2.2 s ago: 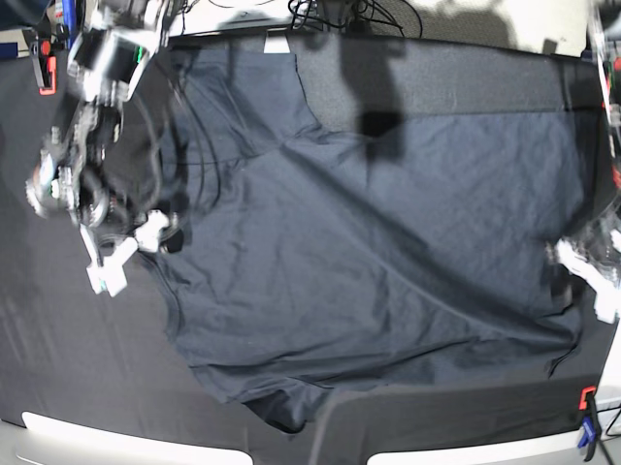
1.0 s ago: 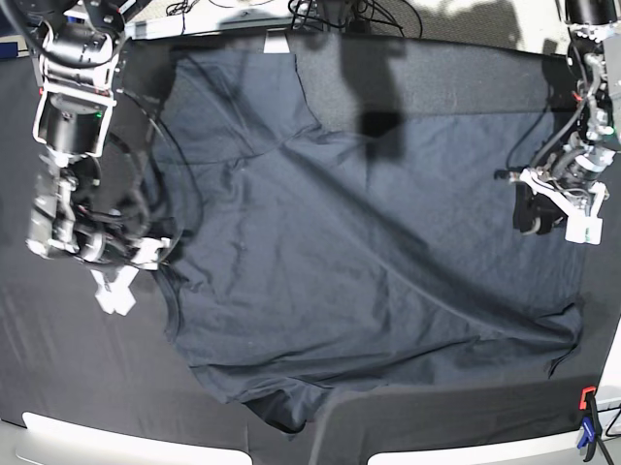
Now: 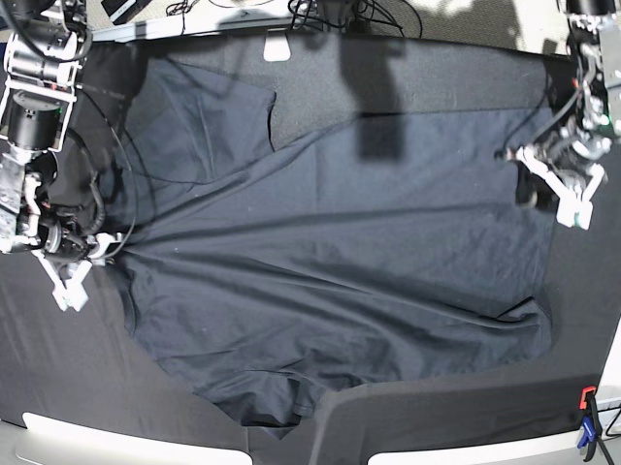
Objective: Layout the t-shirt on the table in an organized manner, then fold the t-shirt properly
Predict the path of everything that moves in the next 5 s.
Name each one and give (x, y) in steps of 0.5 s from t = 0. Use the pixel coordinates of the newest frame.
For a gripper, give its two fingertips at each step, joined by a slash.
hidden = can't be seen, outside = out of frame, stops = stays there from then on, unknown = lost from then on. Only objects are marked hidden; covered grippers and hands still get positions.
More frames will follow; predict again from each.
dark blue-grey t-shirt: (331, 248) (330, 248) (330, 248) (330, 248) (331, 247) (338, 240) (344, 233) stops
robot's left gripper: (533, 208)/(520, 205) (562, 189)/(544, 187) (570, 177)/(553, 180) (581, 129)/(566, 133) (552, 128)/(541, 130) (572, 107)/(571, 107) (572, 76)/(571, 76) (597, 108)/(581, 109) (619, 151)/(603, 142) (558, 124)/(547, 105) (553, 88)/(544, 70)
robot's right gripper: (121, 259)/(109, 261) (109, 290)/(96, 293) (113, 301)/(100, 304) (120, 307)/(108, 310) (120, 304)/(108, 307) (120, 300)/(108, 303) (120, 300)/(108, 303) (128, 320)/(116, 324) (151, 266)/(137, 276) (119, 255)/(105, 261) (119, 254)/(105, 260)

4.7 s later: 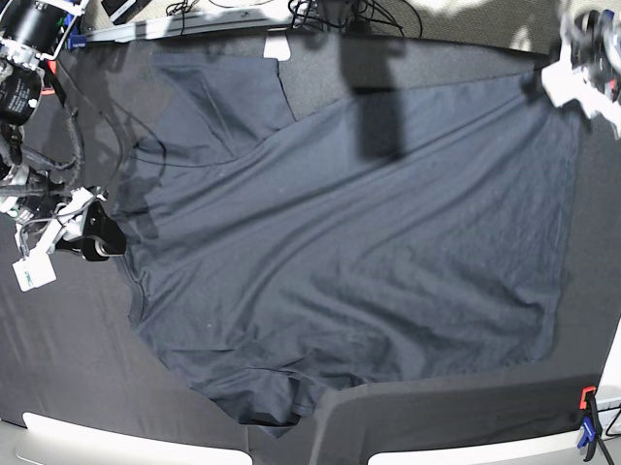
robot's left gripper: (553, 94)/(544, 77) (557, 83)/(547, 66) (554, 98)/(545, 82) (530, 83)/(522, 66) (531, 87)/(523, 70) (536, 93)/(529, 76) (555, 103)/(546, 87) (576, 112)/(567, 98) (570, 108)/(570, 107) stops
robot's right gripper: (119, 254)/(105, 260) (119, 254)/(105, 260) (119, 254)/(105, 260) (119, 255)/(105, 260) (119, 254)/(105, 260) (119, 254)/(105, 260) (119, 254)/(105, 260) (119, 255)/(105, 260) (123, 248)/(109, 254) (142, 168)/(128, 186) (142, 155)/(130, 173)

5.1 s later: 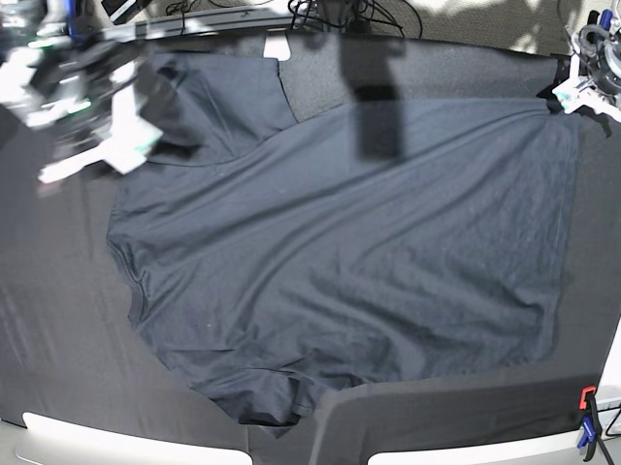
dark blue-grey t-shirt: (343, 235) (343, 235) (343, 235) (343, 235) (343, 235) (342, 236) (341, 236) (341, 234) (337, 220) (337, 209) (338, 231)
robot's left gripper: (569, 109)/(569, 108) (569, 109)/(569, 108) (569, 109)/(569, 108) (570, 109)/(570, 108) (570, 109)/(570, 108) (570, 109)/(570, 108) (570, 107)/(569, 106) (567, 106)/(566, 105) (561, 68)/(560, 67) (591, 77)/(590, 76) (599, 145)/(598, 145)
robot's right gripper: (159, 140)/(149, 159) (154, 115)/(149, 134) (162, 102)/(161, 120) (183, 119)/(185, 135) (199, 140)/(199, 149) (185, 134)/(185, 135) (168, 175)/(167, 175) (178, 136)/(178, 137) (170, 81)/(170, 82) (153, 87)/(153, 88) (156, 154)/(156, 155)

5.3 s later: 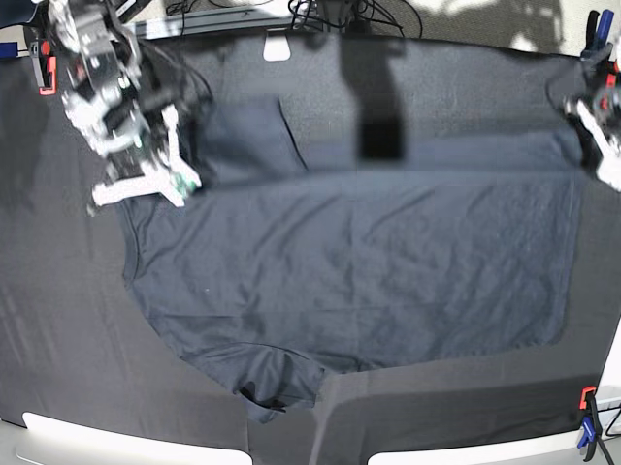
robot's left gripper: (602, 178)/(601, 177) (598, 182)/(598, 181) (588, 181)/(588, 181) (598, 187)/(584, 178) outside (586, 214)/(568, 206) (400, 157)/(387, 143) (330, 165)/(317, 151) (409, 156)/(397, 143) (434, 158)/(422, 145) (432, 159)/(420, 146)
robot's right gripper: (162, 198)/(161, 198) (169, 206)/(168, 207) (162, 210)/(161, 211) (171, 206)/(160, 219) (168, 220)/(156, 233) (81, 220)/(66, 230) (43, 176)/(28, 183) (119, 136)/(106, 142) (127, 135)/(111, 140) (152, 127)/(136, 130) (179, 136)/(163, 140)

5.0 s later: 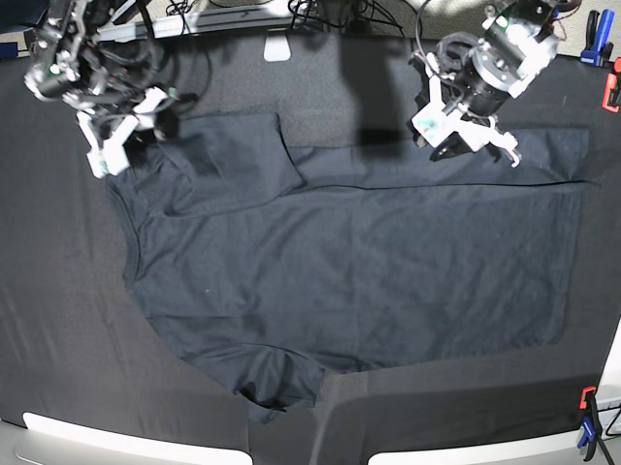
robot's right gripper: (179, 136)/(163, 140) (186, 148)/(186, 148) (176, 268)/(176, 268) (199, 313)/(198, 313) (188, 323)/(187, 323) (200, 281)/(200, 281) (242, 224)/(241, 224) (309, 206)/(309, 207) (290, 196)/(289, 196) (322, 165)/(308, 173) (250, 164)/(235, 174)

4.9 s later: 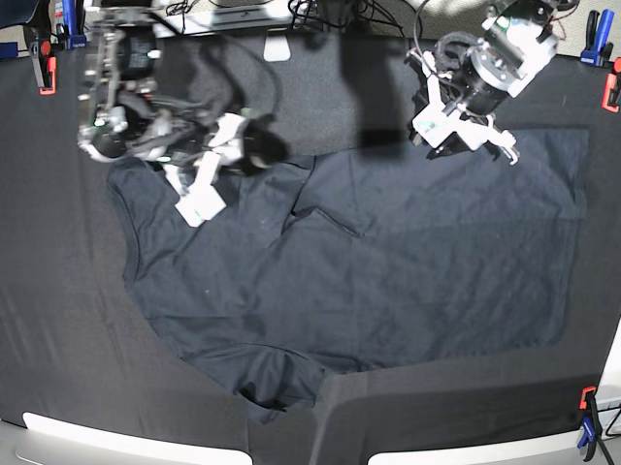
robot's left gripper: (429, 158)/(417, 145) (429, 158)/(417, 145) (430, 158)/(418, 146) (377, 186)/(362, 174) (299, 201)/(285, 190) (281, 199)/(268, 192) (297, 213)/(284, 207) (312, 231)/(299, 227) (305, 238)/(290, 221) (296, 235)/(291, 228) (349, 242)/(343, 237)
robot's right gripper: (267, 166)/(253, 175) (190, 189)/(174, 196) (172, 213)/(156, 218) (140, 233)/(124, 236) (126, 232)/(111, 234) stops

